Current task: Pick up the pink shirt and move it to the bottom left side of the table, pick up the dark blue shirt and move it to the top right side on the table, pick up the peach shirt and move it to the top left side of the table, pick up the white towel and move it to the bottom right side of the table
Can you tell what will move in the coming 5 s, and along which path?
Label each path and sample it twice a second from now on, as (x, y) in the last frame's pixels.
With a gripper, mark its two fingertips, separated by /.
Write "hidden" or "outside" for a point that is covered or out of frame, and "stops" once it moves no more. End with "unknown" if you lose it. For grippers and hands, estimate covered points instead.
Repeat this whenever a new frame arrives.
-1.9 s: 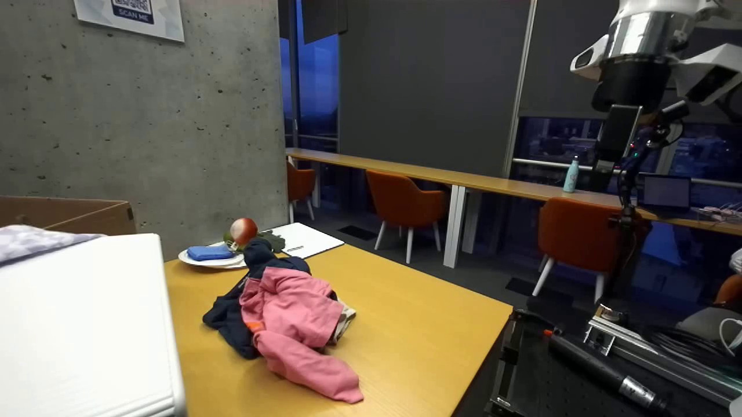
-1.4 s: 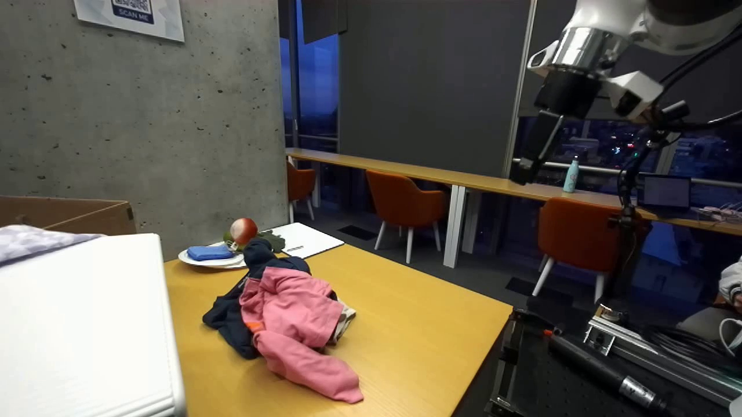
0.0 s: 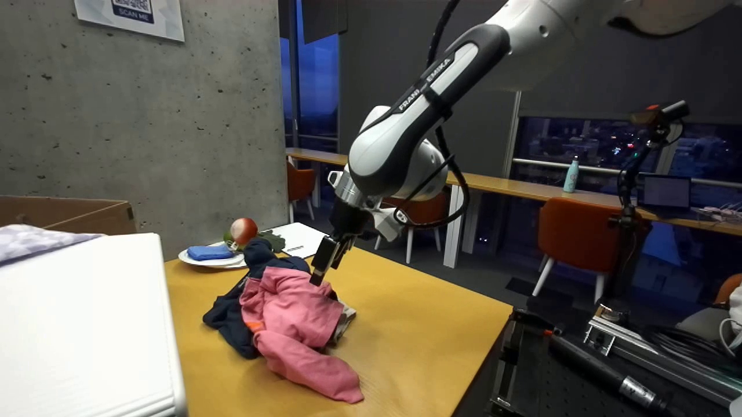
pink shirt: (297, 330) (293, 333) (289, 340) (298, 337) (311, 301) (278, 245) (288, 320) (352, 377) (350, 397) (347, 397) (344, 397)
gripper: (332, 268)/(315, 284) (298, 272)/(282, 291) (292, 285)/(281, 297) (320, 296)/(319, 297) (323, 241)/(322, 242) (287, 186)/(285, 186) (296, 238)/(295, 238) (368, 328)/(367, 330) (372, 372)/(372, 374) (360, 305)/(350, 318) (356, 268)/(337, 283)

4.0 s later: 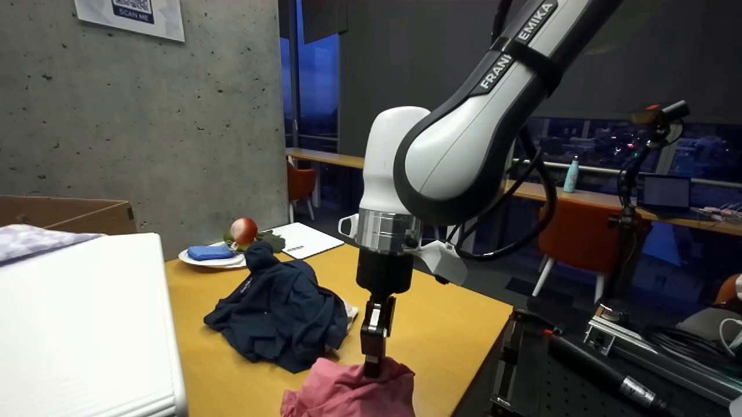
dark blue shirt: (277, 310) (277, 310) (277, 310) (278, 309) (281, 304) (285, 299) (300, 286) (326, 266) (349, 251) (357, 246) (380, 215)
gripper: (372, 372)/(372, 374) (360, 305)/(350, 318) (356, 268)/(337, 283) (339, 285)/(319, 300) (326, 289)/(318, 295) (315, 253)/(315, 253) (329, 195)/(329, 196) (385, 129)/(385, 130) (420, 126)/(419, 126) (436, 112)/(435, 112) (425, 69)/(425, 69)

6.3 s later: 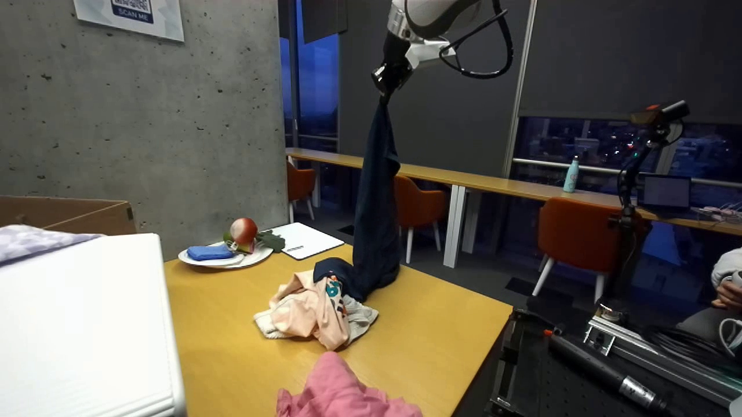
dark blue shirt: (370, 222) (365, 240) (360, 258) (358, 267) (356, 269) stops
peach printed shirt: (311, 309) (311, 309) (311, 309) (311, 309) (311, 309) (311, 309) (311, 309) (311, 309) (309, 301) (303, 285) (278, 274)
gripper: (384, 102)/(384, 103) (351, 144)/(351, 144) (365, 206)/(365, 206) (379, 255)/(379, 256) (374, 244)/(363, 249) (357, 234)/(327, 243) (354, 271)/(318, 283) (357, 296)/(333, 305) (341, 299)/(338, 300) (317, 262)/(316, 263) (286, 200)/(285, 200)

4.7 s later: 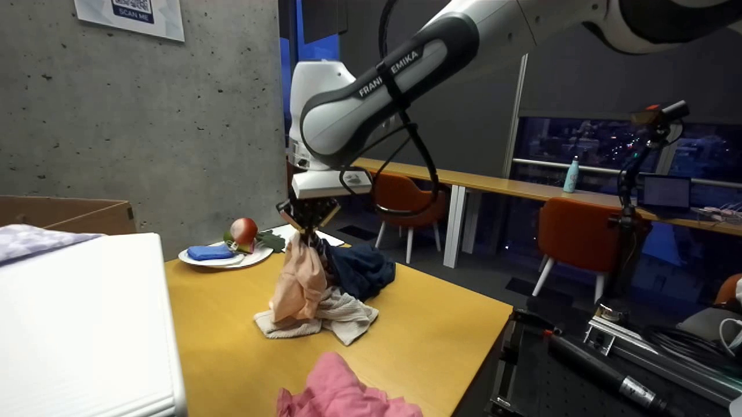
peach printed shirt: (301, 279) (267, 271) (232, 264) (216, 277) (229, 327) (232, 349) stops
gripper: (308, 240)/(307, 240) (271, 189)/(270, 189) (218, 179)/(216, 179) (210, 207)/(208, 207) (221, 284)/(219, 284) (230, 305)/(210, 312) (257, 259)/(208, 269) (317, 270)/(272, 286) (372, 302)/(337, 321) (385, 306)/(355, 325) (383, 308)/(356, 326)

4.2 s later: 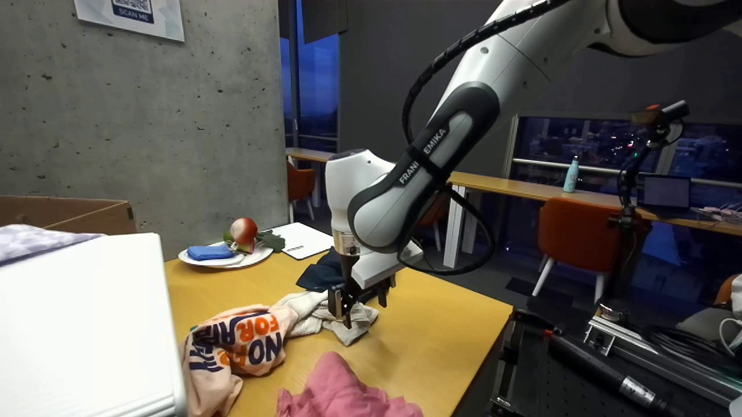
white towel: (320, 316) (321, 315) (321, 314) (330, 305) (339, 295) (380, 283) (423, 276) (435, 291) (448, 263) (455, 259) (444, 290)
gripper: (381, 305)/(349, 325) (386, 307)/(357, 326) (378, 310)/(356, 324) (367, 311)/(363, 314) (373, 265)/(371, 265) (407, 204)/(405, 205) (453, 205)/(451, 205) (479, 229)/(477, 229) (485, 183)/(483, 184) (484, 181)/(482, 182) (464, 217)/(462, 217)

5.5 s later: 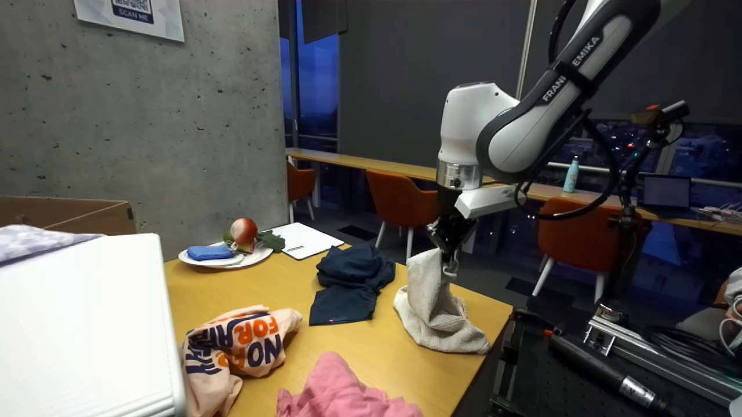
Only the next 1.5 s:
gripper: (448, 259)/(446, 260) (447, 294)/(445, 295) (447, 299)/(437, 303) (450, 257)/(422, 266)

